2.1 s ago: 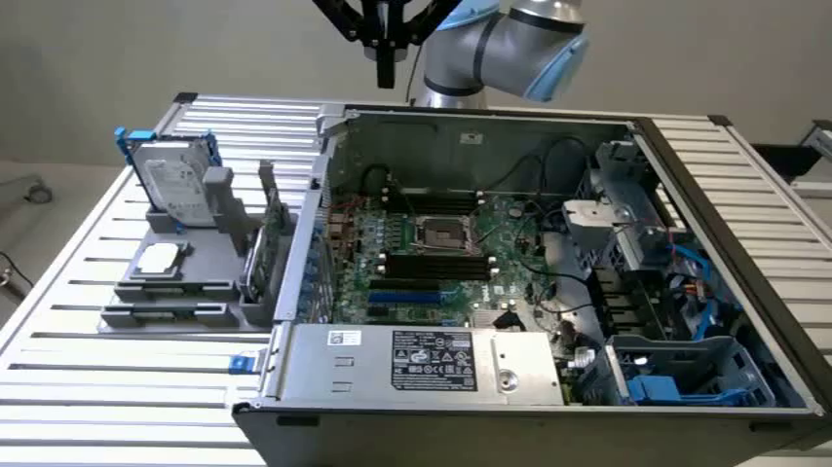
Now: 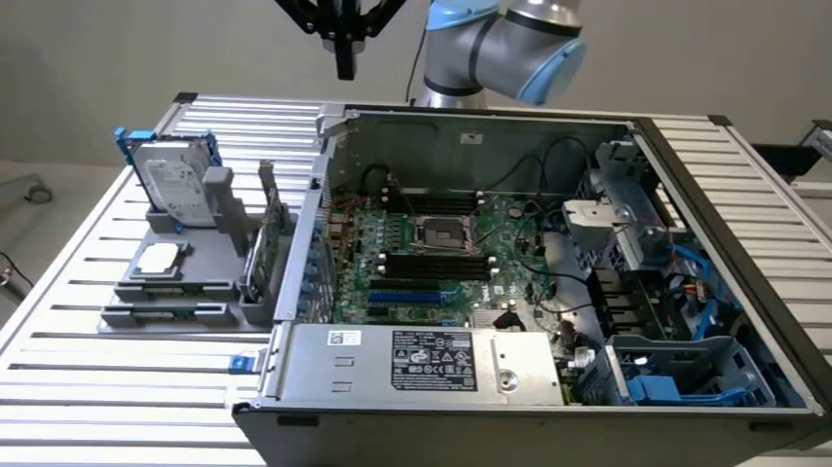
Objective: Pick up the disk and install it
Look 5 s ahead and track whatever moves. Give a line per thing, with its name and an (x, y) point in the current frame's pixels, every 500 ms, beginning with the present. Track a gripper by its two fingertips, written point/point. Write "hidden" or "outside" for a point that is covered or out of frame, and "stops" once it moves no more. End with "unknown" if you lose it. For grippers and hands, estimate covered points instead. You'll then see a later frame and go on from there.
gripper: (347, 76)/(347, 76) (324, 74)/(324, 74) (302, 73)/(302, 73) (281, 73)/(280, 73) (260, 74)/(260, 74) (240, 74)/(240, 74) (221, 75)/(220, 74) (202, 75)/(202, 75) (184, 75)/(183, 75) (166, 75)/(166, 75) (149, 75)/(148, 75)

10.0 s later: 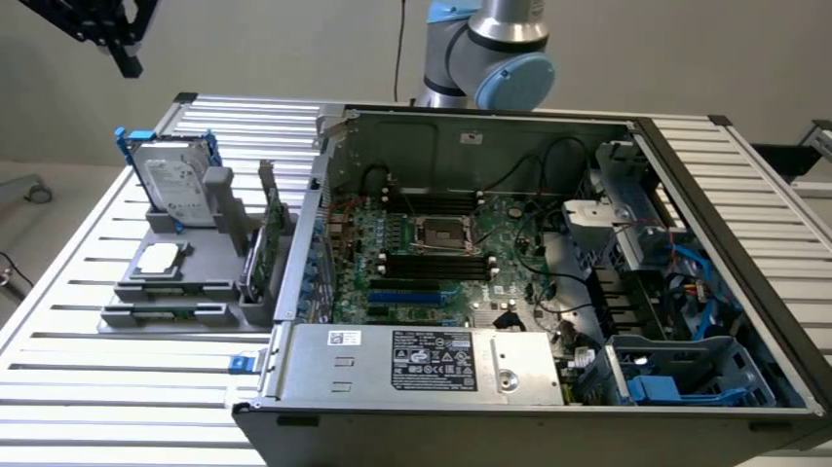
gripper: (135, 76)/(134, 76) (135, 77)/(134, 77) (135, 79)/(134, 79) (135, 81)/(134, 81) (135, 82)/(134, 83) (135, 84)/(134, 84) (135, 86)/(135, 86) (135, 88)/(135, 88) (135, 91)/(135, 91) stops

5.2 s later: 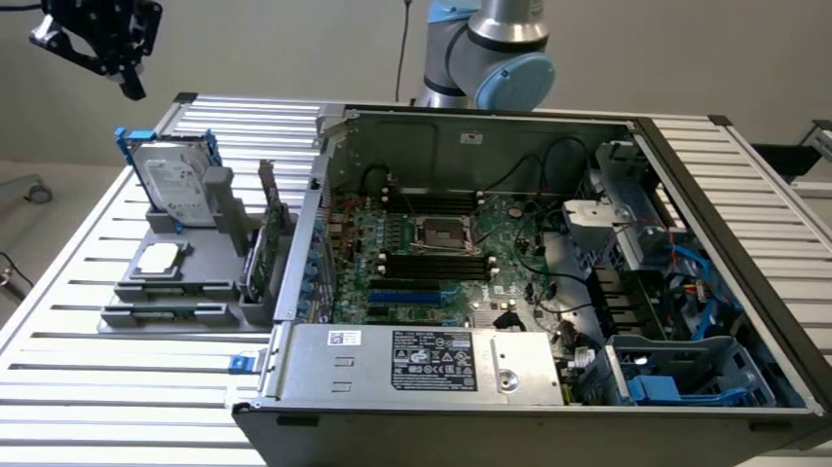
gripper: (136, 98)/(136, 98) (137, 100)/(136, 101) (137, 102)/(136, 103) (136, 104)/(136, 104) (136, 104)/(136, 105) (135, 105)/(134, 105) (134, 105)/(133, 105) (135, 102)/(129, 109) (138, 98)/(123, 112) (140, 101)/(124, 119) (141, 106)/(125, 124)

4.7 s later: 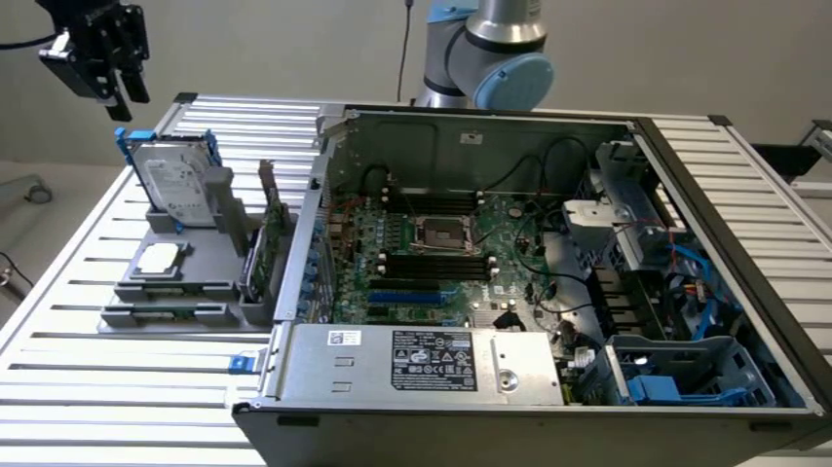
gripper: (141, 103)/(125, 121) (141, 108)/(126, 126) (143, 114)/(129, 131) (144, 117)/(130, 135) (143, 120)/(129, 137) (146, 121)/(130, 141) (148, 124)/(133, 144) (148, 129)/(134, 149) (152, 135)/(138, 155) (155, 141)/(141, 161) (157, 146)/(144, 167)

